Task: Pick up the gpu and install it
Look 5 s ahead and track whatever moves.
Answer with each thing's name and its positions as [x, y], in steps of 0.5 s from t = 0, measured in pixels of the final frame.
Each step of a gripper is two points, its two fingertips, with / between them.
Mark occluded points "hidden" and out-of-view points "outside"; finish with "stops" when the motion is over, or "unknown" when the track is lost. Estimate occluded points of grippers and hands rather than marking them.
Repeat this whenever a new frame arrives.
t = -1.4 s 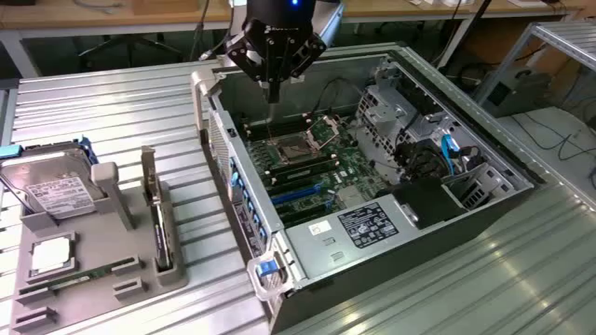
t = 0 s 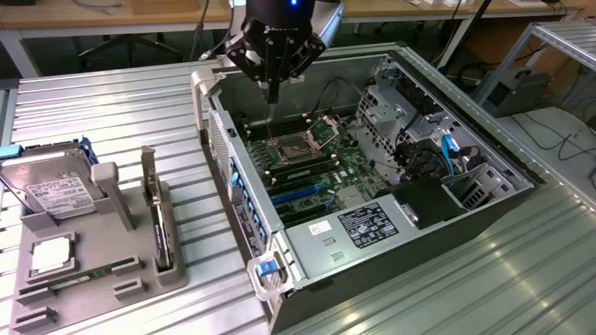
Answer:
gripper: [271, 99]/[270, 99] [267, 100]/[267, 100] [263, 100]/[263, 100] [260, 101]/[260, 101] [256, 101]/[255, 102] [253, 102]/[253, 102] [250, 102]/[250, 102] [247, 103]/[247, 103] [245, 103]/[244, 103] [238, 104]/[237, 104] [232, 105]/[232, 105]

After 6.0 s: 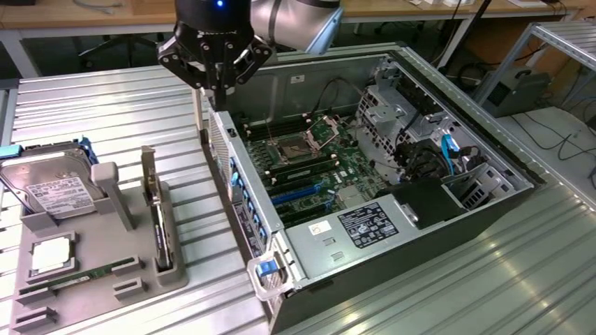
gripper: [220, 107]/[220, 107] [215, 108]/[214, 108] [210, 108]/[210, 108] [203, 109]/[203, 109] [196, 110]/[196, 111] [189, 112]/[188, 112] [183, 113]/[182, 113] [177, 113]/[176, 114] [170, 115]/[170, 115] [159, 116]/[159, 116] [146, 118]/[145, 118]

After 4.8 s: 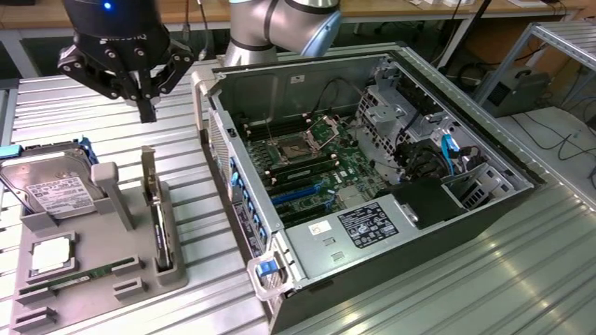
gripper: [149, 117]/[149, 118] [143, 119]/[143, 119] [141, 119]/[141, 119] [141, 119]/[140, 119] [141, 119]/[140, 119] [141, 121]/[140, 121] [142, 126]/[141, 126] [142, 132]/[142, 132] [144, 141]/[143, 142] [145, 151]/[144, 151] [145, 154]/[145, 155]

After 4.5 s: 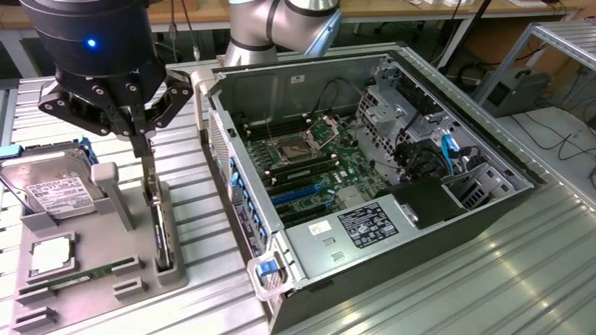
gripper: [145, 151]/[144, 151] [145, 154]/[145, 155] [135, 157]/[134, 157] [134, 157]/[133, 157] [134, 157]/[133, 157] [134, 157]/[133, 157] [146, 155]/[121, 159] [150, 155]/[118, 160] [151, 160]/[120, 165] [153, 168]/[123, 173] [156, 174]/[126, 179]

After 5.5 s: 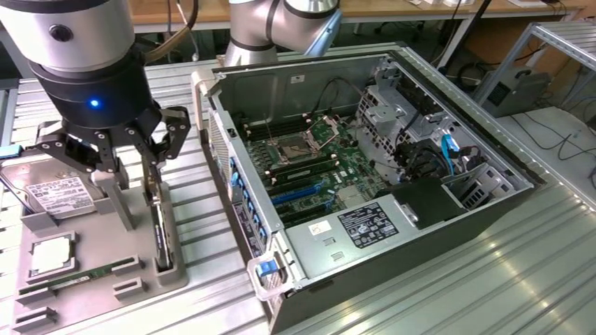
gripper: [157, 178]/[128, 183] [158, 182]/[130, 187] [160, 187]/[132, 192] [161, 192]/[134, 197] [162, 195]/[136, 201] [163, 199]/[137, 204] [165, 203]/[139, 208] [166, 206]/[140, 211] stops

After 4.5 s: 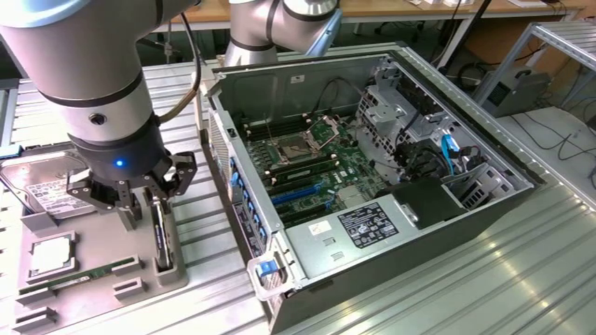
gripper: [166, 209]/[141, 214] [169, 209]/[143, 215] [170, 213]/[145, 218] [171, 216]/[146, 221] [171, 218]/[147, 224] stops

